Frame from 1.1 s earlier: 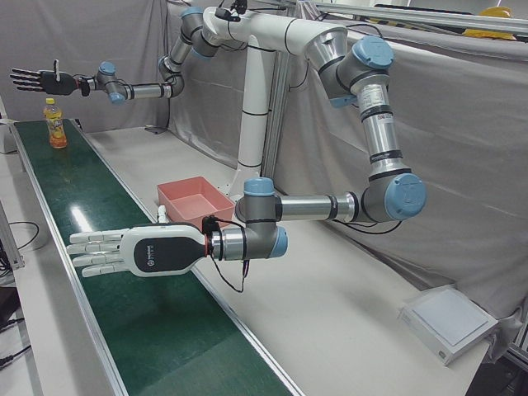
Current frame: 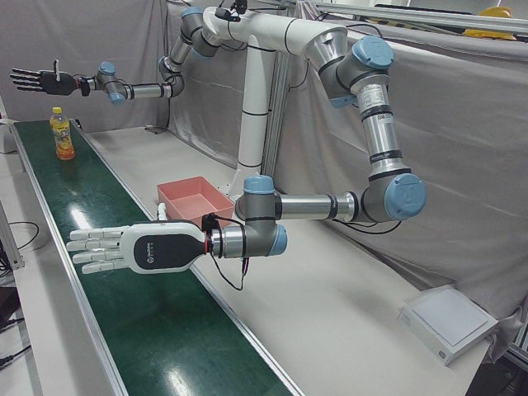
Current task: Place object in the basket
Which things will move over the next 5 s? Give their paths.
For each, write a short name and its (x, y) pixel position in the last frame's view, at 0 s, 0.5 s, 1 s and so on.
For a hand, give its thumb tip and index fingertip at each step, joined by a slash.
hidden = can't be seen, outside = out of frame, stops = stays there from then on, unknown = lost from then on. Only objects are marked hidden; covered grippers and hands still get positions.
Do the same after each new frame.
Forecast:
orange drink bottle with yellow cap: (62, 134) (66, 140) (70, 146) (74, 152) (78, 159) (83, 165) (86, 171) (89, 175) (97, 187) (105, 197) (111, 206)
right robot hand: (162, 205)/(71, 235) (160, 207)/(69, 239) (158, 209)/(68, 243) (157, 211)/(67, 245) (156, 212)/(67, 246) (156, 213)/(68, 247) (155, 217)/(67, 247) (153, 223)/(66, 246) (150, 215)/(65, 237) (147, 208)/(66, 225) (145, 200)/(70, 211)

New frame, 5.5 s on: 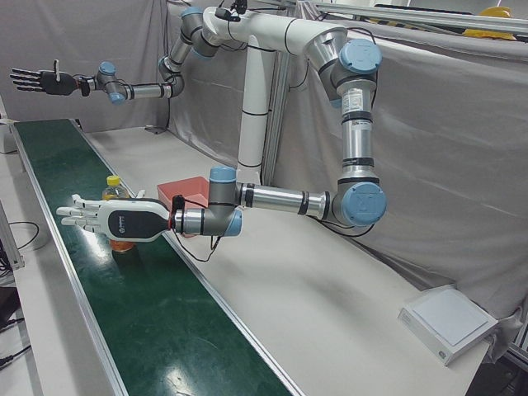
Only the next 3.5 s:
orange drink bottle with yellow cap: (119, 216) (134, 203) (149, 191) (165, 180) (184, 172) (194, 171) (200, 182) (205, 198)
right robot hand: (143, 191)/(74, 196) (152, 180)/(99, 183) (161, 168)/(124, 170) (173, 158)/(148, 159) (191, 153)/(169, 154) (202, 154)/(180, 154) (208, 152)/(174, 154) (214, 149)/(163, 154)

